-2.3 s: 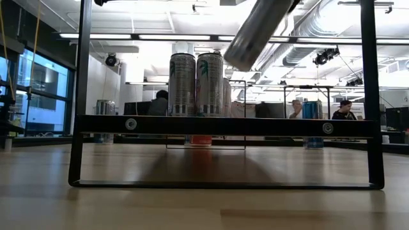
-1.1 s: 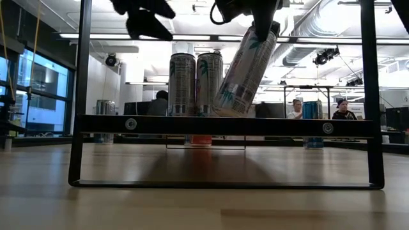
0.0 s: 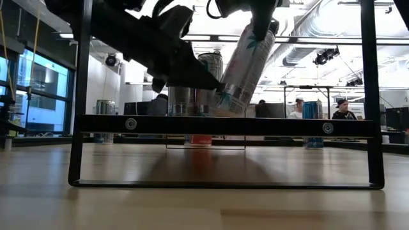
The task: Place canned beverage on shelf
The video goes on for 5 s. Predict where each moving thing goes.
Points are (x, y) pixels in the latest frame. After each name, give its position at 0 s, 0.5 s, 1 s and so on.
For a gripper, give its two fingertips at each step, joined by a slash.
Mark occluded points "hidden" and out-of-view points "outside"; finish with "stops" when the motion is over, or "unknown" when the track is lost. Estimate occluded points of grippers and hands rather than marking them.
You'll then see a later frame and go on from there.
robot's left gripper: (218, 88)/(218, 88) (223, 103)/(223, 103) (221, 109)/(221, 109) (222, 110)/(222, 110) (222, 110)/(222, 110) (222, 109)/(222, 109) (213, 121)/(213, 121) (180, 88)/(180, 88) outside outside outside
robot's right gripper: (259, 42)/(262, 56) (251, 40)/(254, 56) (234, 33)/(240, 53) (236, 33)/(241, 53) (235, 34)/(241, 53) (237, 35)/(242, 56) (240, 31)/(244, 57) outside/(233, 18) outside/(257, 13) outside outside

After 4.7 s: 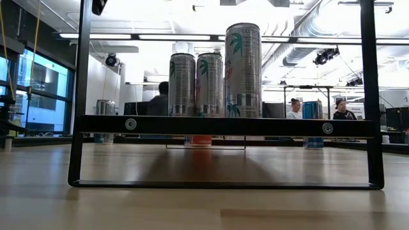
silver can with palm tree print: (243, 72) (243, 72) (243, 72) (243, 72) (242, 73) (240, 76) (237, 79) (234, 83) (236, 85) stops
robot's left gripper: outside outside outside outside outside outside (136, 1)/(136, 1) (136, 1)/(136, 1) (136, 1)/(136, 1) (136, 1)/(136, 1) outside
robot's right gripper: outside outside outside (249, 46)/(249, 46) (241, 59)/(241, 59) (235, 67)/(235, 67) (232, 72)/(232, 72) (230, 76)/(230, 76) (230, 78)/(230, 78) (226, 78)/(226, 78) (226, 62)/(226, 62)

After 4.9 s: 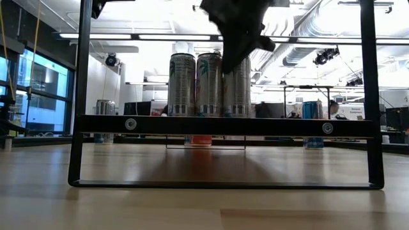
robot's right gripper: (224, 72)/(224, 72) (269, 23)/(269, 23) outside outside outside outside outside outside outside outside outside/(256, 5)

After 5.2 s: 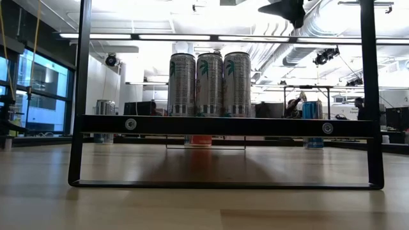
robot's left gripper: outside outside (115, 22)/(131, 9) (98, 75)/(118, 75) (96, 95)/(116, 98) (94, 109)/(115, 111) (94, 109)/(115, 111) (98, 110)/(116, 111) stops
robot's right gripper: outside/(256, 10) outside/(256, 11) outside/(258, 14) outside/(256, 22) outside/(254, 28) stops

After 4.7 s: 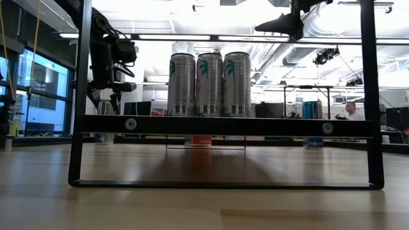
silver and blue can: (105, 122) (105, 122) (105, 122) (105, 122) (119, 91) (136, 42) (137, 9) hidden hidden hidden (174, 44)
robot's left gripper: (101, 110)/(113, 111) (101, 110)/(112, 111) (101, 110)/(112, 111) (100, 110)/(112, 111) (110, 94)/(121, 93) (130, 23)/(136, 14) (129, 2)/outside outside outside outside (182, 34)/(182, 25)
robot's right gripper: outside/(254, 29) outside/(254, 29) (249, 4)/(256, 33) (249, 4)/(256, 33) (249, 4)/(256, 33) (249, 3)/(256, 34) (249, 3)/(256, 34) outside/(255, 32) outside/(253, 11) outside/(255, 16) outside/(255, 19)

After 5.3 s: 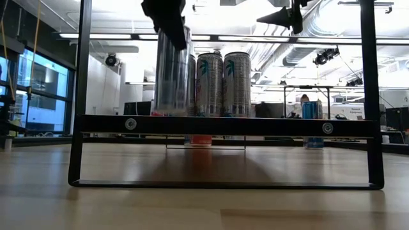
silver and blue can: (173, 70) (178, 75) (180, 77) stops
robot's left gripper: (184, 56)/(183, 50) (187, 63)/(189, 56) (189, 62)/(192, 55) (189, 64)/(194, 55) (198, 42)/(204, 23) outside outside outside outside outside outside
robot's right gripper: outside/(255, 19) outside/(256, 22) outside/(256, 22) outside/(256, 22) outside/(255, 22) outside/(255, 22) outside/(253, 16) outside outside (199, 60)/(199, 60) (192, 66)/(192, 66)

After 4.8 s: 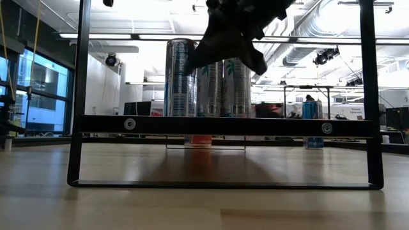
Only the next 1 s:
robot's right gripper: (191, 66)/(191, 66) (188, 62)/(188, 62) (187, 77)/(187, 77)

